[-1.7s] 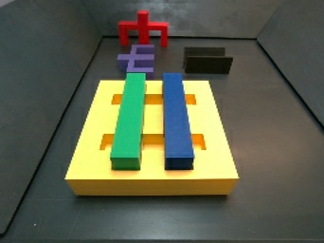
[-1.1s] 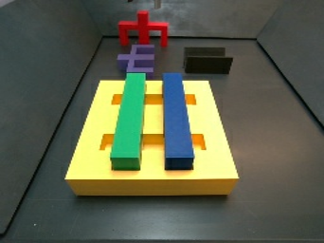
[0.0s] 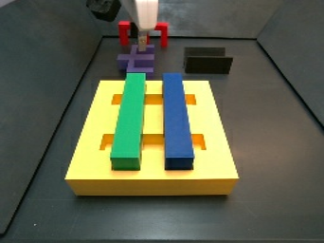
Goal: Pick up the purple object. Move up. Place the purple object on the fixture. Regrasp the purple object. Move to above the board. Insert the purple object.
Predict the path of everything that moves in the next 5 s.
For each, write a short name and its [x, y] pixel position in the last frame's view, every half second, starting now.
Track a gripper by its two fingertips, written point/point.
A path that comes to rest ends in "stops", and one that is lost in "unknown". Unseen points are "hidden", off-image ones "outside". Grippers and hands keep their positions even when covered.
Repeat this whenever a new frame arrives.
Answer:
purple three-pronged block: [138, 61] [138, 61] [138, 61] [138, 61] [138, 61] [138, 60] [138, 60] [137, 59] [137, 58] [135, 44] [141, 41]
white robot gripper: [134, 37]/[142, 50] [130, 43]/[134, 57] [126, 49]/[125, 64] [121, 55]/[117, 71] [123, 57]/[119, 70] [124, 60]/[122, 69] [124, 59]/[121, 67] [123, 58]/[120, 65] [122, 56]/[119, 63] [119, 43]/[116, 49] [125, 40]/[122, 46]

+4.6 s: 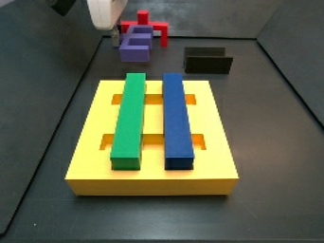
purple three-pronged block: [135, 42] [143, 41] [154, 45] [167, 47] [177, 42] [186, 37] [191, 33] [193, 33] [193, 36] [195, 33] [199, 24]
white robot gripper: [119, 40]/[115, 47] [126, 40]/[124, 46] [136, 43]/[136, 48] [145, 43]/[149, 49] [154, 36]/[161, 42] [162, 30]/[172, 34] [168, 26]/[181, 29] [173, 26]/[189, 28] [178, 28]/[195, 29] [182, 23]/[200, 23] [189, 13]/[206, 12]

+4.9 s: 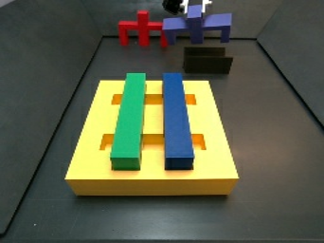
purple three-pronged block: [197, 25] [206, 20] [209, 35] [213, 40] [216, 45] [209, 51] stops
white robot gripper: [186, 14]/[204, 13] [199, 8]/[218, 9] [206, 26]/[222, 27] [209, 32]/[225, 32] [213, 40]/[228, 39] [194, 44]/[227, 43] [196, 39]/[231, 39] [201, 35]/[235, 35] [204, 32]/[238, 32] [207, 30]/[241, 28] [204, 29]/[239, 28]

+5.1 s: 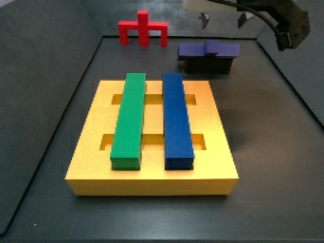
purple three-pronged block: [209, 51] [209, 51] [209, 51] [209, 51] [209, 51] [209, 51] [206, 52] [204, 51] [204, 40] [207, 23] [209, 6]
white robot gripper: [204, 28]/[239, 27] [201, 32]/[236, 32] [198, 44]/[232, 43] [196, 47]/[230, 46] [194, 49]/[227, 49] [191, 51]/[224, 51] [197, 52]/[218, 52] [198, 51]/[214, 51] outside outside outside

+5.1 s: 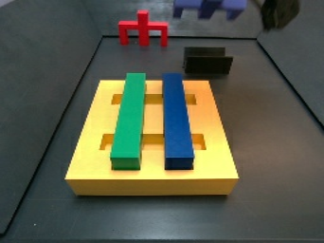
purple three-pronged block: [210, 3] hidden hidden hidden hidden [158, 33] [157, 66] [152, 94] [153, 107] [153, 115] [150, 119]
white robot gripper: outside outside outside outside outside [141, 16]/[177, 19] [140, 53]/[174, 53] [135, 84]/[168, 84] [138, 100]/[169, 99] [139, 108]/[169, 108] [135, 112]/[166, 112]

